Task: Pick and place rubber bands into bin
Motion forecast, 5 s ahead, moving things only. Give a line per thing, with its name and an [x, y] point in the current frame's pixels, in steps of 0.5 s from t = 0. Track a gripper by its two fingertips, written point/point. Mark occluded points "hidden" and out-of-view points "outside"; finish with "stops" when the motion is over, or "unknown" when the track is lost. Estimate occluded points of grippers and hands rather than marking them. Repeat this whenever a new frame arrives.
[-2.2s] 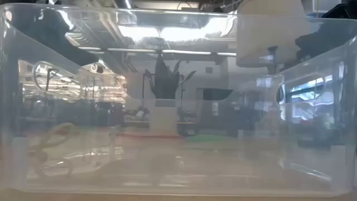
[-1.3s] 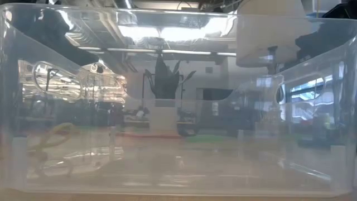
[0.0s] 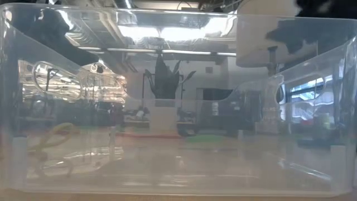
black rubber band: [235, 131] [235, 131] [235, 131] [235, 131] hidden hidden hidden hidden [190, 148] stops
robot's right gripper: [264, 35]/[264, 35] [236, 82]/[237, 82] [229, 127]/[241, 126] [235, 115]/[236, 115] [215, 1]/[215, 1] [158, 3]/[158, 3] [175, 113]/[175, 113] [175, 154]/[176, 150] [201, 60]/[199, 67] [267, 43]/[265, 48] [311, 60]/[307, 64]

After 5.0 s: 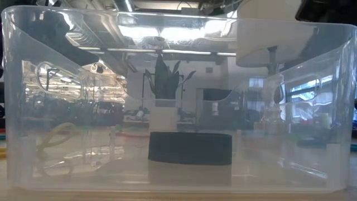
red rubber band: [70, 134] [70, 134] [70, 134] [70, 134] [70, 134] [70, 134] [70, 134] [77, 113] [92, 71] hidden [144, 126]
robot's left gripper: [98, 58]/[98, 58] [99, 59]/[99, 59] [100, 59]/[100, 59] [105, 43]/[105, 43] [103, 73]/[103, 73] [76, 112]/[72, 113] [64, 135]/[56, 138] [69, 115]/[69, 115] [117, 30]/[117, 30] [199, 3]/[199, 3] [158, 112]/[158, 112]
robot's right gripper: [310, 58]/[307, 62] [287, 64]/[286, 65] [270, 64]/[270, 65] [265, 67]/[265, 67] [268, 69]/[268, 69] [277, 77]/[277, 77] [277, 77]/[277, 77] [277, 77]/[277, 77] [292, 85]/[292, 86] [307, 89]/[307, 90] [313, 89]/[312, 90]

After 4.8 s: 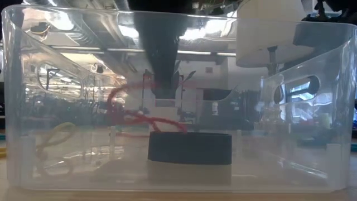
red rubber band: [151, 107] [134, 152] stops
green rubber band: hidden hidden hidden hidden hidden hidden hidden hidden [205, 84] [204, 15] [208, 67]
robot's left gripper: [165, 90]/[165, 90] [162, 78]/[163, 73] [173, 31]/[173, 31] [133, 63]/[133, 63] [94, 76]/[94, 76] [90, 70]/[90, 70] [90, 70]/[90, 70] [90, 70]/[90, 70] [88, 69]/[88, 69] [81, 63]/[81, 63] [51, 65]/[51, 65]
robot's right gripper: [312, 89]/[312, 89] [312, 89]/[312, 89] [297, 71]/[296, 72] [261, 57]/[261, 57] [218, 75]/[218, 75] [203, 113]/[203, 113] [206, 128]/[205, 127] [210, 146]/[209, 144] [206, 81]/[206, 81] [214, 4]/[214, 4] [219, 69]/[219, 69]

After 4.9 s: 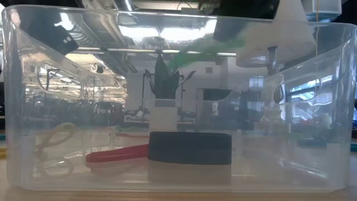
green rubber band: [206, 53] [215, 123] [216, 119] [223, 135] [229, 151] [230, 154] stops
robot's left gripper: [60, 62]/[60, 62] [31, 66]/[30, 66] [31, 65]/[31, 65] [46, 68]/[46, 68] [67, 52]/[67, 51] [76, 52]/[75, 52] [52, 129]/[31, 131] [31, 167]/[23, 170] outside outside [179, 38]/[179, 38]
robot's right gripper: [219, 45]/[219, 45] [231, 119]/[232, 120] [231, 82]/[234, 92] [239, 29]/[238, 35] [267, 62]/[267, 62] [291, 71]/[290, 72] [301, 69]/[300, 70] [302, 68]/[301, 69] [298, 62]/[297, 63] stops

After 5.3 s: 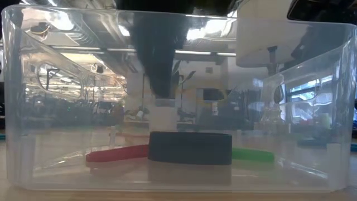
yellow rubber band: [176, 100] [153, 142] stops
blue rubber band: [317, 143] [317, 143] [317, 143] [317, 143] [317, 143] [317, 143] [317, 143] [315, 136] [306, 100] [290, 84] [263, 96]
robot's left gripper: [165, 99]/[165, 99] [164, 85]/[164, 79] [156, 29]/[156, 29] [125, 48]/[125, 48] [98, 65]/[98, 65] [97, 55]/[96, 55] [96, 55]/[96, 55] [96, 56]/[96, 56] [92, 55]/[92, 55] [80, 66]/[80, 66] [81, 66]/[81, 66]
robot's right gripper: [305, 59]/[304, 61] [308, 59]/[307, 60] [305, 58]/[304, 60] [280, 55]/[280, 56] [267, 82]/[268, 82] [305, 122]/[308, 121] [311, 140]/[314, 139] [320, 145]/[320, 145] [333, 92]/[333, 92] [256, 21]/[256, 21] [194, 65]/[194, 65]

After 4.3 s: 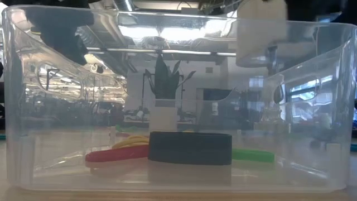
blue rubber band: [301, 79] [274, 91] [246, 103] [219, 114] [237, 145] stops
robot's left gripper: [84, 63]/[84, 63] [81, 66]/[81, 66] [80, 65]/[80, 65] [80, 65]/[80, 65] [80, 65]/[80, 65] [89, 57]/[89, 57] [99, 55]/[99, 55] [112, 58]/[112, 58] [97, 80]/[98, 80] [88, 100]/[92, 102] [95, 116]/[99, 118]
robot's right gripper: [294, 38]/[294, 38] [194, 26]/[194, 26] [233, 97]/[234, 97] [227, 98]/[241, 98] [236, 89]/[253, 89] [213, 28]/[213, 29] [231, 62]/[231, 62] [287, 73]/[287, 73] [301, 89]/[301, 90] [286, 80]/[286, 80] [285, 79]/[285, 79]

